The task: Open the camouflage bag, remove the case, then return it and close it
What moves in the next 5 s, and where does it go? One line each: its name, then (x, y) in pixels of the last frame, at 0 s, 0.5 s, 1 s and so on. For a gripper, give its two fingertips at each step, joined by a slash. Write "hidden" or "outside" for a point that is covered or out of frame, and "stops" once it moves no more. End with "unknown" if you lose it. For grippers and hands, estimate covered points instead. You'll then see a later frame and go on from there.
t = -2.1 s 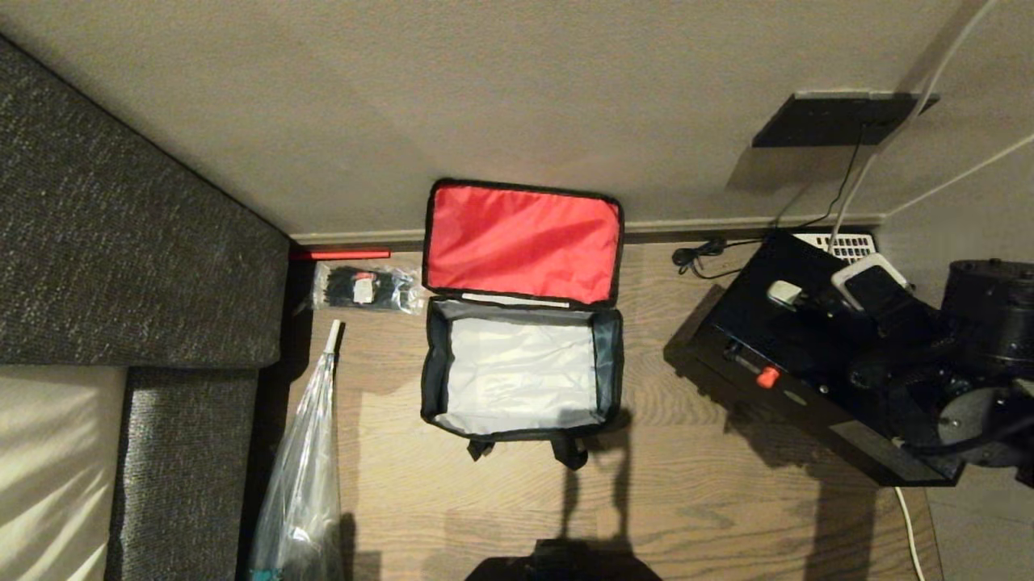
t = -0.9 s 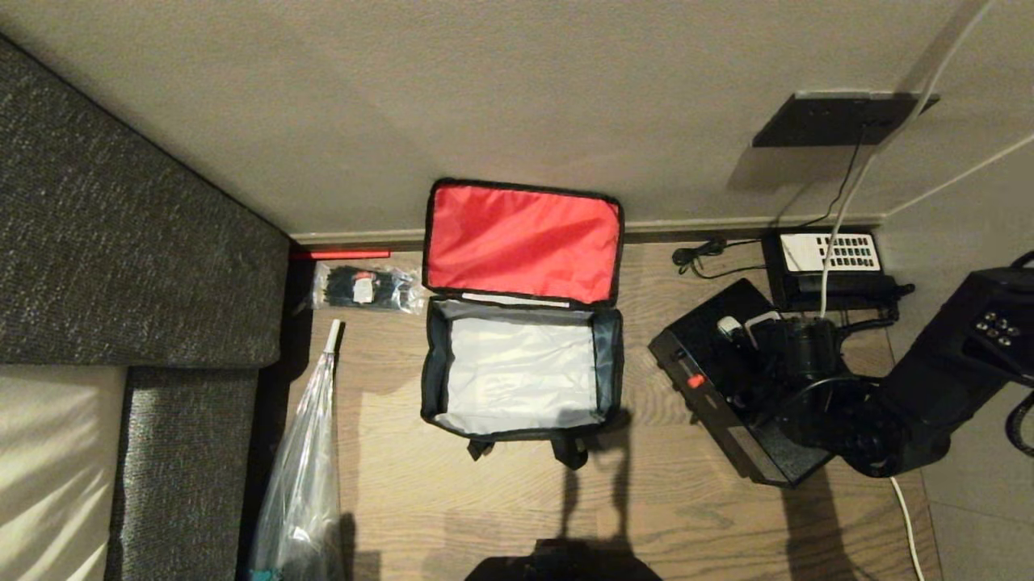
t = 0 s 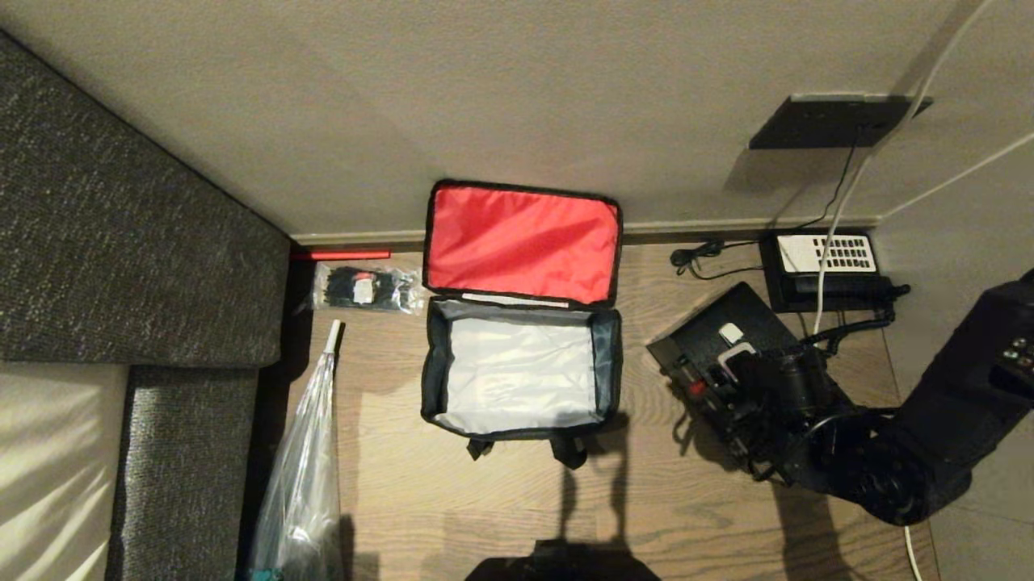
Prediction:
robot's right gripper: (732, 422)/(783, 394) (780, 440)/(842, 407) (1003, 538)/(1005, 537) outside outside outside outside outside stops

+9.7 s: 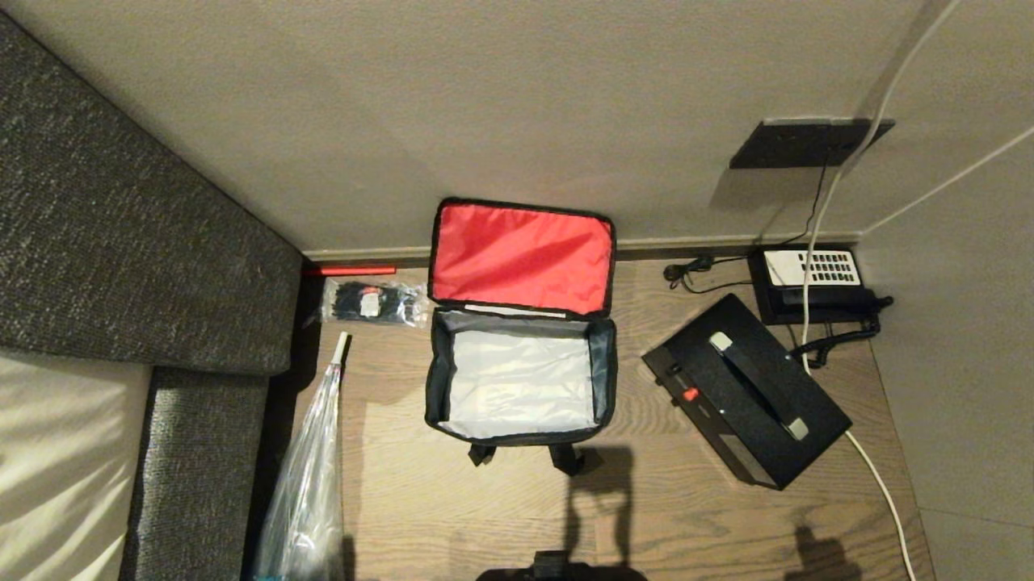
robot's right gripper: outside outside outside outside outside (792, 348)/(794, 349) (749, 397)/(774, 394) (746, 395)/(794, 368) (761, 390)/(816, 350) (750, 391)/(805, 352) (733, 385)/(790, 347)

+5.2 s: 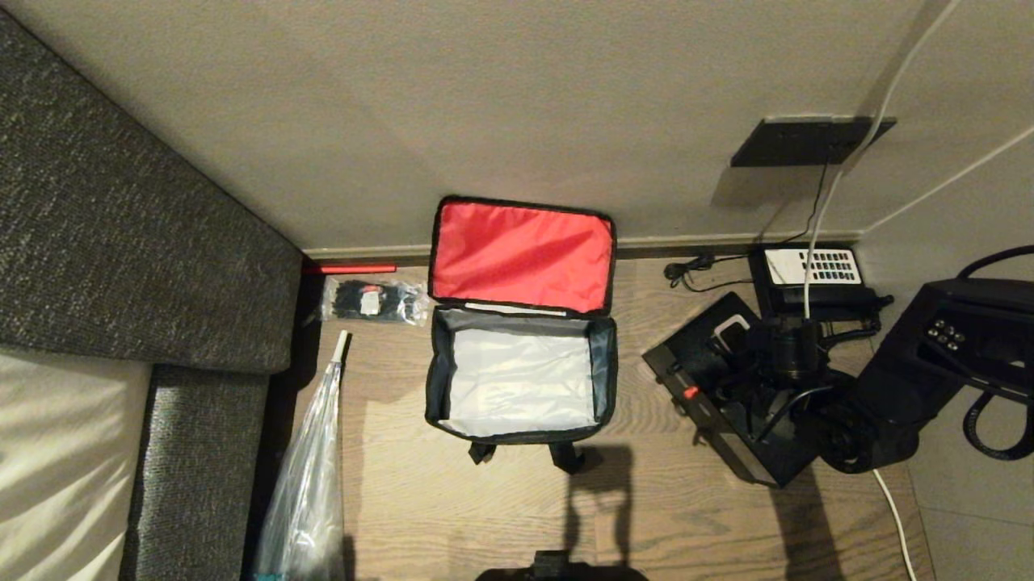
black case with handle: (746, 391) (746, 391) (751, 386) (756, 382) (761, 378) (763, 376) (764, 376) (766, 375) (772, 377) (781, 382) (793, 368)
robot's right gripper: (735, 382)/(792, 345) (737, 367)/(796, 332) (749, 350)/(811, 317) (769, 340)/(833, 307) (780, 333)/(847, 299) (797, 342)/(863, 305) (803, 347)/(868, 310) (807, 336)/(847, 312) (824, 338)/(830, 334) (820, 352)/(827, 347) (822, 324)/(832, 317)

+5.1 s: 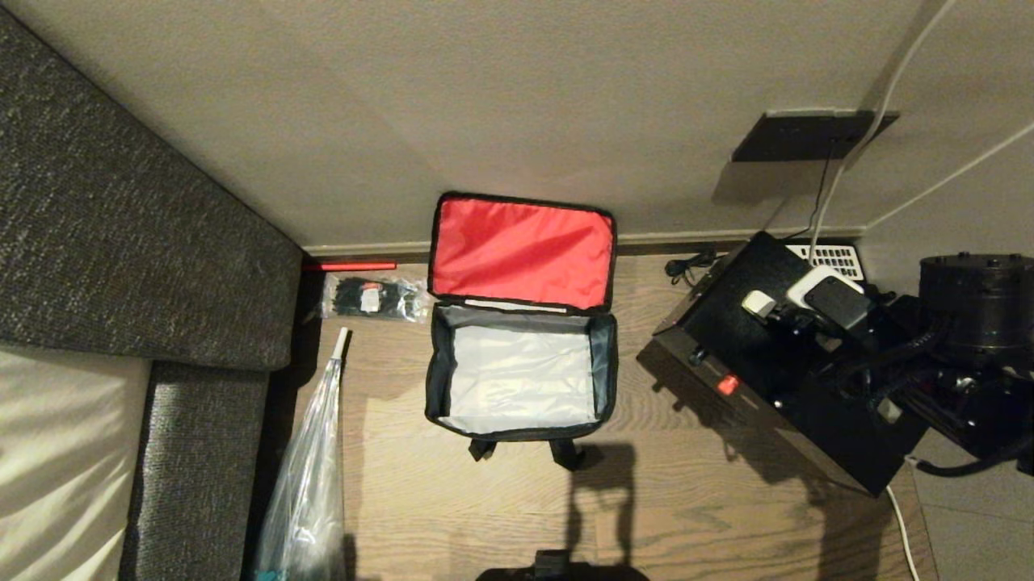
black case with handle: (795, 365) (760, 349) (691, 351) (613, 358) (559, 370) (529, 377) (522, 366) (535, 358) stops
robot's right gripper: (812, 325)/(822, 317) (769, 307)/(778, 298) (677, 322)/(685, 313) (593, 335)/(598, 324) (538, 349)/(541, 336) (500, 340)/(501, 327) (492, 330)/(493, 319) (510, 323)/(512, 313) (508, 319)/(509, 309) (505, 319)/(507, 310) (513, 328)/(515, 319)

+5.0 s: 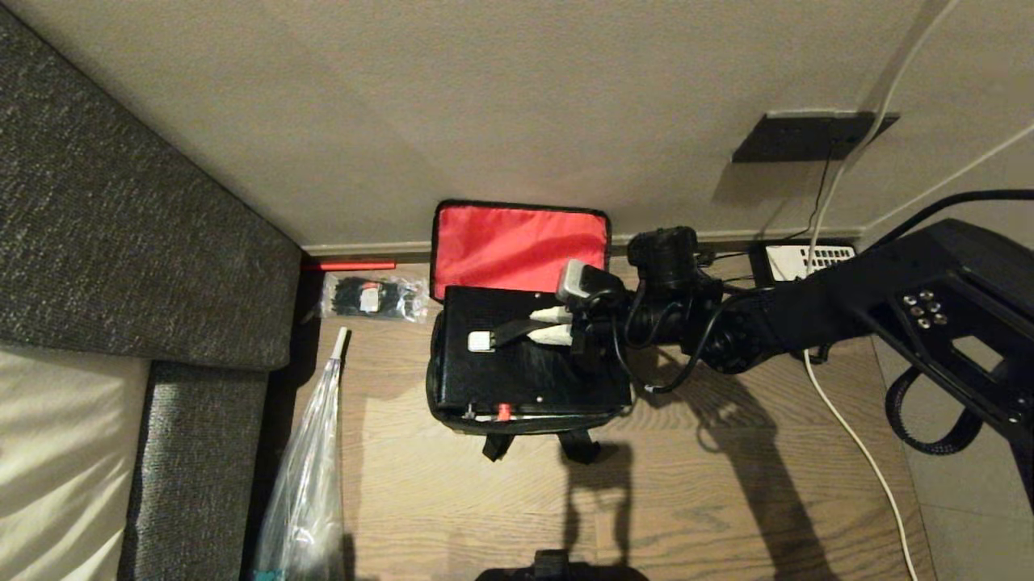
robot's right gripper: (513, 328)/(515, 319) (511, 333)/(513, 324) (511, 342)/(517, 325) (511, 361)/(525, 314) (591, 378)/(607, 337) (833, 447)/(834, 445) outside outside outside outside outside

